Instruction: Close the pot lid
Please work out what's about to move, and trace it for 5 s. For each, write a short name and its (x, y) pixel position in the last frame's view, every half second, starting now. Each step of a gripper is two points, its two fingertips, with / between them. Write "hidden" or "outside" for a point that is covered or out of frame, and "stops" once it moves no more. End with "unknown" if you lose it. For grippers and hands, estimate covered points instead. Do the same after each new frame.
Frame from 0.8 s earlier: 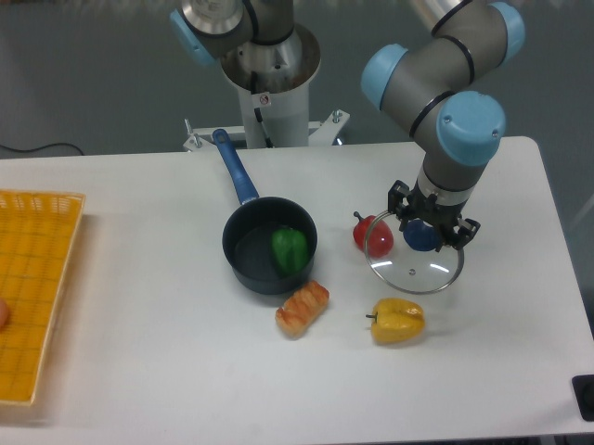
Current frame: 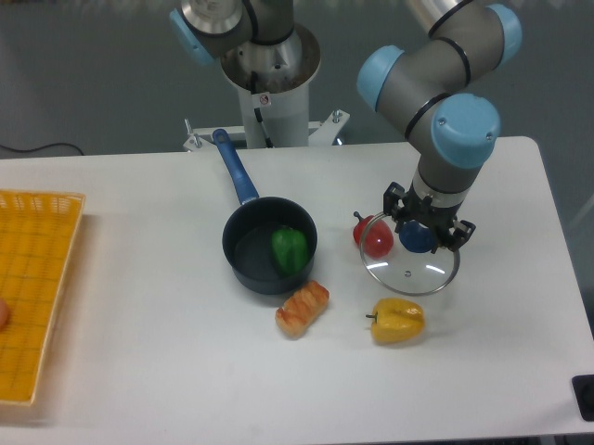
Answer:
glass lid with blue knob: (409, 252) (387, 254) (356, 252) (320, 245) (291, 238) (274, 232) (268, 231) stops
gripper: (429, 245)/(410, 234) (413, 246)/(394, 236) (373, 244)/(354, 233) (335, 236)/(316, 225) (300, 230)/(282, 219) (284, 227)/(266, 215) (279, 226)/(262, 214) (277, 227)/(260, 215) (278, 229)/(260, 217) stops

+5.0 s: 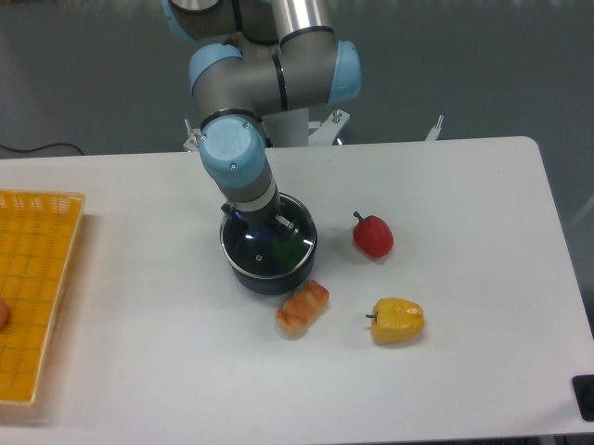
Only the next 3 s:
gripper: (279, 232)/(260, 220) (283, 233)/(265, 221) (284, 234)/(265, 222) (287, 237)/(262, 221) (292, 240)/(258, 218) (296, 243)/(255, 218) (305, 245)/(262, 221)

